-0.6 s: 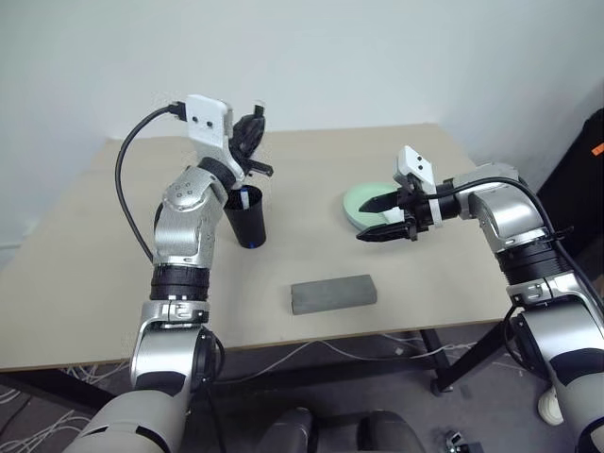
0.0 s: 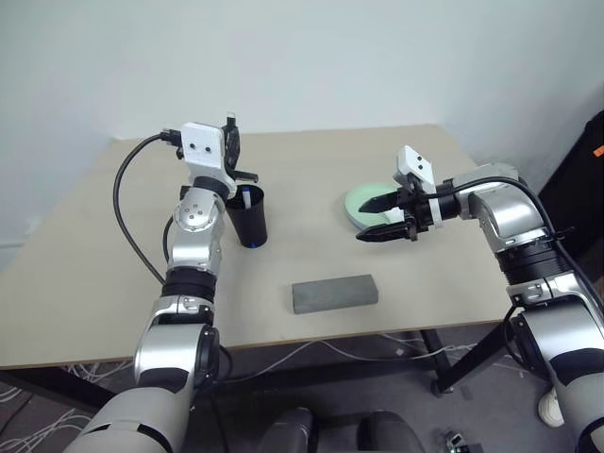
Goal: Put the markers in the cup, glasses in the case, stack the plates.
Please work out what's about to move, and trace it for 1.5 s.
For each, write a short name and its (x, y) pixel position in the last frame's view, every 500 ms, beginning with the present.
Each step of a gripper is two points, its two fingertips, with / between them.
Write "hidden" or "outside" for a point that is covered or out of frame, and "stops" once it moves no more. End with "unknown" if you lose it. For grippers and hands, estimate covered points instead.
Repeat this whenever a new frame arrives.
white marker with black cap: (231, 145) (242, 167) hidden (245, 220)
left gripper: (226, 126)/(236, 127) (234, 148)/(251, 151) (208, 157)/(249, 170) (144, 198)/(188, 222)
right gripper: (359, 210)/(356, 237) (358, 210)/(355, 237) (352, 211)/(350, 238) (337, 216)/(334, 243)

